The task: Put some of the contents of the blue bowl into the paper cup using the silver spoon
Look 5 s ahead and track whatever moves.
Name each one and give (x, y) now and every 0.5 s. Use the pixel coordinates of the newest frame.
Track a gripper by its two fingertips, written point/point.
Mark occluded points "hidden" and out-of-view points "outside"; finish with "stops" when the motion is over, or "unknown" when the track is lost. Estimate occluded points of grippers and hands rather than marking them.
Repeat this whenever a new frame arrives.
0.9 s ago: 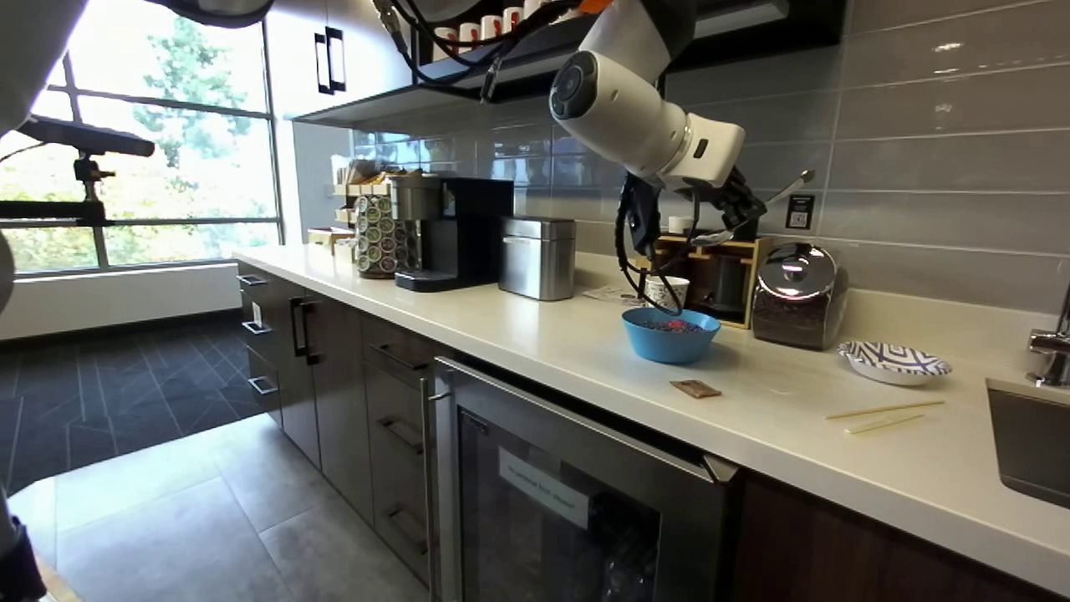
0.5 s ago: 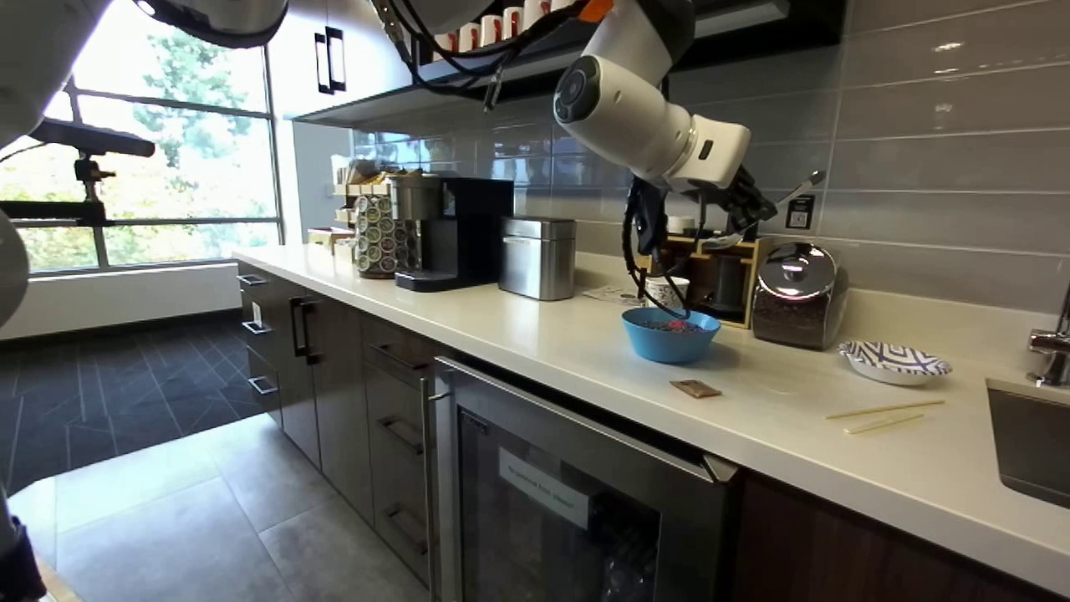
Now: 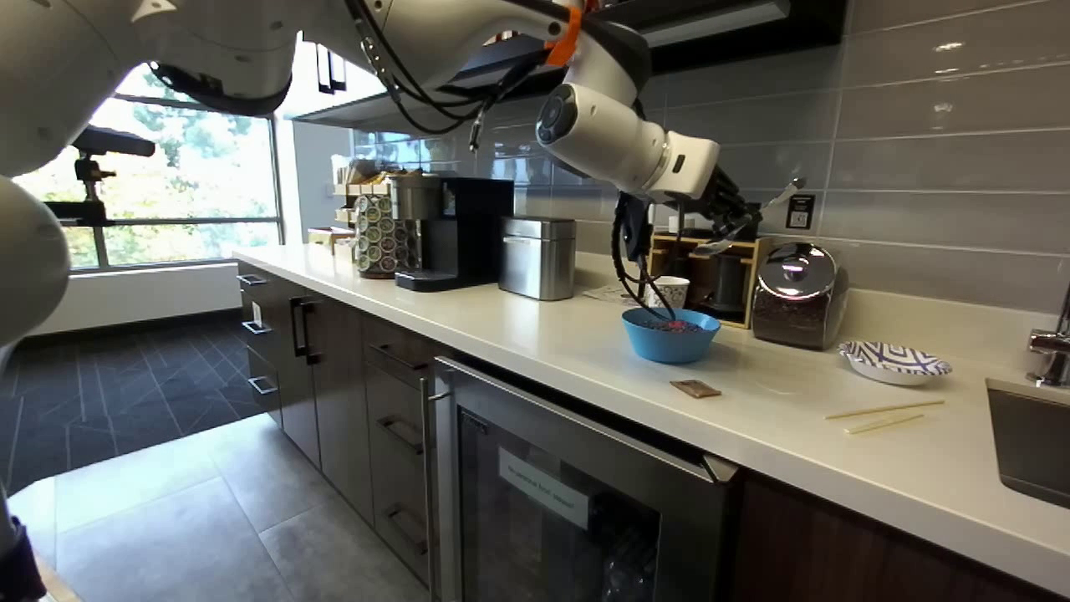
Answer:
silver spoon: (751, 219) (715, 254) (712, 279) (707, 287) (698, 293) (692, 303) (692, 307) (695, 317) (699, 326) stops
gripper: (756, 221)/(756, 221) (718, 256)/(718, 256) (718, 286)/(718, 286) (717, 291)/(717, 291) (704, 289)/(704, 289) (698, 305)/(698, 305) (697, 311)/(696, 311) (695, 315)/(695, 314) (695, 335)/(687, 309) (691, 321)/(678, 281) (692, 263)/(674, 226)

